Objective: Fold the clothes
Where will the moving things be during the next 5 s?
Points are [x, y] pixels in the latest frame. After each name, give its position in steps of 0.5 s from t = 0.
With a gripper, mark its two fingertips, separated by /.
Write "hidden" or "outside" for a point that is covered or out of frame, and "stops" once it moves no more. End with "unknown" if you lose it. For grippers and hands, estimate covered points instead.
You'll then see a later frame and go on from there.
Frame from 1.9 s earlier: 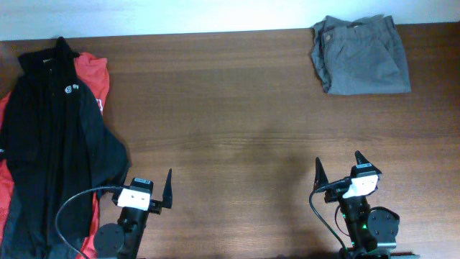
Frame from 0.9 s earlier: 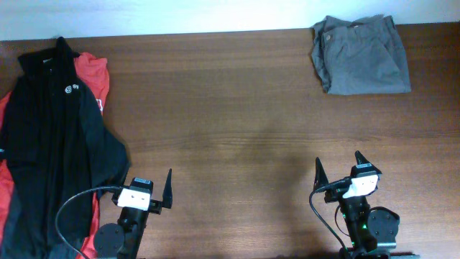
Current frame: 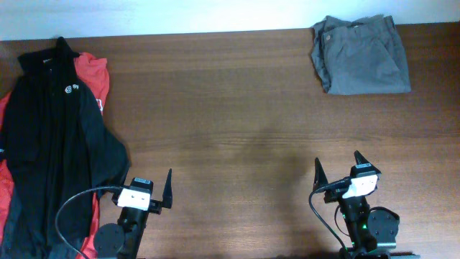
black polo shirt with white logo: [57, 144] [57, 144] [57, 144] [57, 144] [57, 144] [57, 144] [57, 144] [57, 144] [57, 144] [72, 134] [90, 122]
robot's left gripper: [131, 161]/[169, 169] [132, 159]/[171, 169] [134, 118]/[171, 128] [135, 80]/[171, 87] [70, 60]/[107, 54] [63, 85]/[80, 80] [71, 87]/[74, 87] [60, 75]/[65, 74] [63, 77]/[76, 74] [70, 80]/[70, 80] [143, 39]/[143, 39]
robot's right gripper: [317, 159]/[354, 152] [317, 158]/[355, 150] [322, 131]/[360, 126] [303, 113]/[335, 115] [302, 122]/[333, 124] [303, 122]/[333, 125] [303, 123]/[333, 125] [303, 123]/[333, 125] [303, 123]/[333, 125] [304, 123]/[334, 125] [305, 113]/[335, 115]

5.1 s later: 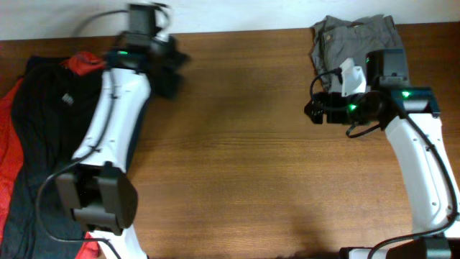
black polo shirt with white logo: [92, 121] [162, 121] [194, 122] [213, 122] [213, 122] [213, 122] [210, 114] [199, 106] [197, 107] [209, 110] [230, 110]
robot's left gripper: [165, 45]/[165, 45] [258, 92]/[258, 92] [287, 101]/[308, 113] [168, 63]/[204, 63] [175, 60]/[203, 69] [178, 83]/[189, 86] [174, 42]/[174, 42] outside outside [145, 22]/[146, 22] [155, 26]/[155, 26]
robot's right gripper: [307, 109]/[338, 111] [349, 92]/[382, 101] [375, 89]/[408, 103] [345, 90]/[376, 99] [307, 103]/[331, 114] [307, 105]/[331, 116] [308, 107]/[331, 116] [232, 121]/[254, 118] [214, 145]/[214, 145] [249, 136]/[249, 136] [312, 99]/[317, 100]

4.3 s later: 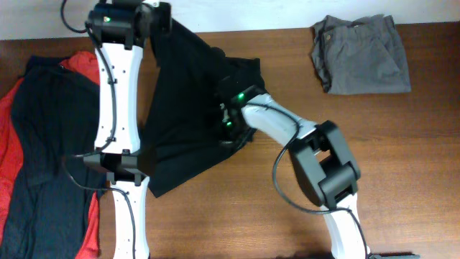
black polo shirt with white logo: [197, 109] [232, 112] [227, 108] [223, 106] [221, 105] [222, 100] [224, 97] stops
robot's left gripper: [157, 16]/[157, 16] [150, 32]/[151, 32] [143, 17]/[143, 17] [134, 19]/[134, 19] [134, 21]/[134, 21] stops
robot's right gripper: [225, 145]/[225, 145] [300, 111]/[301, 111] [256, 114]/[265, 113] [204, 166]/[223, 160] [204, 172]/[222, 166] [227, 164]/[233, 163] [226, 162]/[239, 160] [235, 160]/[237, 160] [240, 159]/[250, 157] [240, 158]/[249, 155] [241, 151]/[242, 151]

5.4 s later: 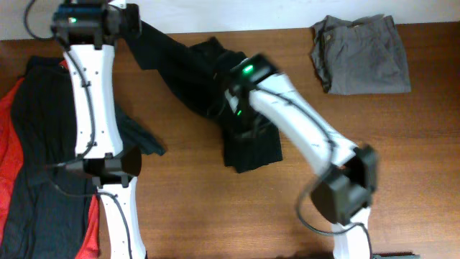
black polo shirt with white logo: [219, 94] [206, 95] [217, 116] [228, 121] [220, 98] [221, 97] [221, 95] [221, 97] [221, 110] [221, 116] [221, 116]
robot's left gripper: [124, 20]/[124, 20] outside [18, 47]/[19, 47] [81, 10]/[82, 10] [137, 7]/[138, 7] [150, 12]/[151, 12] [153, 13]/[153, 13] [154, 13]/[154, 13] [157, 49]/[157, 49] [155, 69]/[158, 69] [140, 69]/[169, 69]
robot's right gripper: [251, 131]/[251, 131] [378, 72]/[378, 72] [433, 113]/[433, 113] [376, 72]/[376, 72] [334, 60]/[334, 60] [328, 51]/[328, 51] [323, 57]/[324, 57] [321, 44]/[322, 44] [319, 76]/[319, 76] [318, 85]/[321, 86] [314, 88]/[330, 90]

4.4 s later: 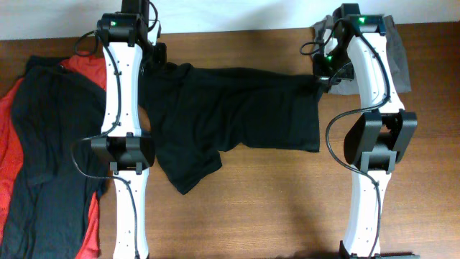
black polo shirt with white logo: [221, 116] [221, 116] [221, 116] [221, 116] [221, 116] [221, 116] [223, 115] [227, 111] [232, 111] [239, 119] [244, 126]
robot's left gripper: [156, 67]/[157, 67] [142, 69]/[170, 69] [121, 41]/[161, 38] [119, 84]/[162, 79] [176, 171]/[193, 170] [192, 182]/[194, 182] [191, 178]/[191, 178] [181, 151]/[181, 151] [180, 133]/[180, 133] [176, 152]/[176, 152] [180, 160]/[180, 160]
robot's right gripper: [319, 83]/[320, 83] [312, 92]/[328, 93] [335, 55]/[364, 58] [346, 119]/[381, 127] [330, 134]/[359, 140] [329, 132]/[357, 138] [318, 143]/[341, 148] [304, 144]/[325, 149] [311, 154]/[313, 155] [340, 163]/[340, 163] [352, 167]/[352, 167]

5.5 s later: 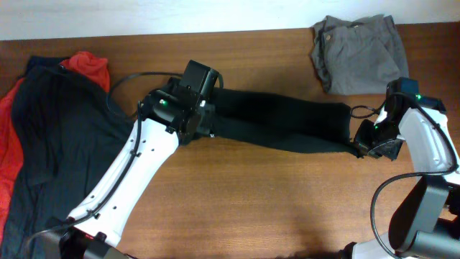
black polo shirt with white logo: [252, 119] [247, 118] [247, 116] [246, 116] [245, 116] [245, 116] [263, 120] [244, 116] stops
robot's left gripper: [193, 114]/[193, 114] [194, 108]/[194, 108] [178, 99]/[178, 99] [159, 97]/[192, 100] [129, 103]/[164, 101] [106, 111]/[141, 106] [106, 113]/[141, 107] [109, 112]/[144, 106] [113, 111]/[148, 105] [145, 104]/[175, 101] [175, 101]/[185, 101]
robot's right gripper: [362, 152]/[362, 152] [355, 129]/[355, 129] [346, 124]/[347, 124] [334, 118]/[356, 126] [334, 116]/[347, 119] [335, 121]/[345, 123] [356, 130]/[360, 131] [289, 113]/[295, 113] [254, 108]/[266, 109] [277, 111]/[291, 113] [292, 114]/[304, 116]

